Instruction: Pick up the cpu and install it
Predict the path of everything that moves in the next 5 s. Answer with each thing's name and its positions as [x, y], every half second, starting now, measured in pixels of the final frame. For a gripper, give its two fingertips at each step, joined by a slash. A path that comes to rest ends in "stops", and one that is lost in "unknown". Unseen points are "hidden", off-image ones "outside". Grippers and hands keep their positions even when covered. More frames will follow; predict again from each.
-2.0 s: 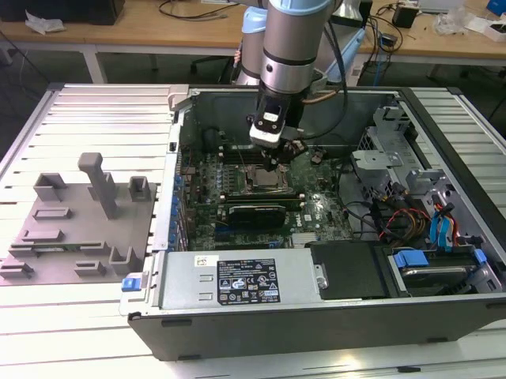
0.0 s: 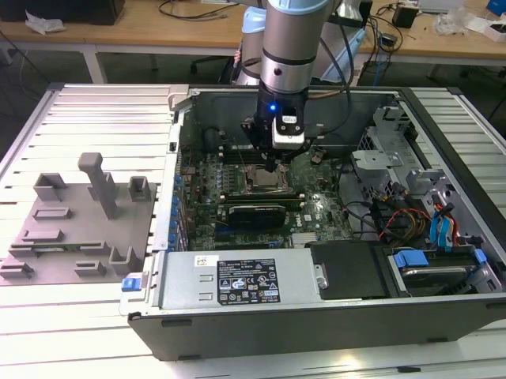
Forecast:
gripper: [271, 171]/[270, 171] [271, 171]/[271, 171] [272, 171]/[271, 171] [272, 171]/[272, 171] [272, 171]/[272, 171] [272, 172]/[272, 172] [269, 174]/[269, 174] [266, 176]/[265, 176] [258, 177]/[258, 177] [252, 180]/[251, 180] [251, 182]/[251, 182]

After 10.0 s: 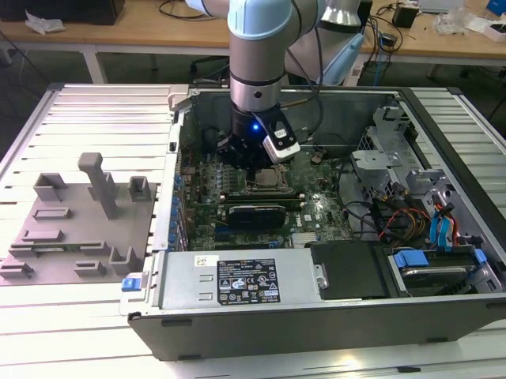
gripper: [251, 181]/[251, 181] [251, 178]/[251, 178] [255, 176]/[255, 176] [267, 176]/[267, 176] [268, 170]/[268, 170] [269, 164]/[268, 164] [269, 164]/[268, 164] [269, 164]/[268, 164] [269, 162]/[269, 162] [270, 154]/[270, 154] [261, 154]/[261, 154]

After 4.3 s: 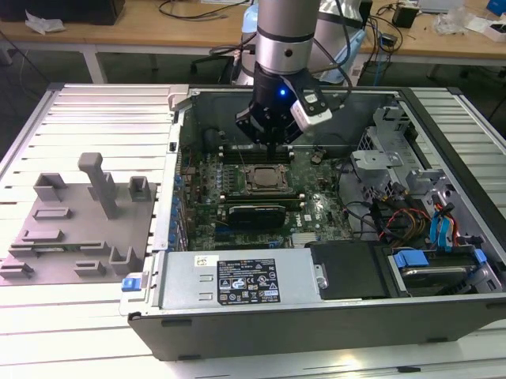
gripper: [270, 158]/[269, 158] [266, 154]/[265, 154] [253, 154]/[253, 154] [238, 155]/[238, 155] [231, 150]/[231, 150] [230, 147]/[229, 147] [229, 146]/[229, 146] [228, 144]/[228, 144] [228, 144]/[228, 144] [232, 145]/[231, 145] [238, 146]/[237, 146]

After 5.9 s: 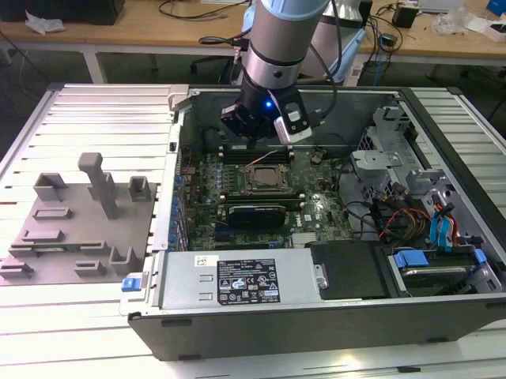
gripper: [250, 148]/[250, 147] [251, 151]/[251, 151] [252, 155]/[252, 155] [257, 159]/[257, 159] [262, 161]/[261, 161] stops

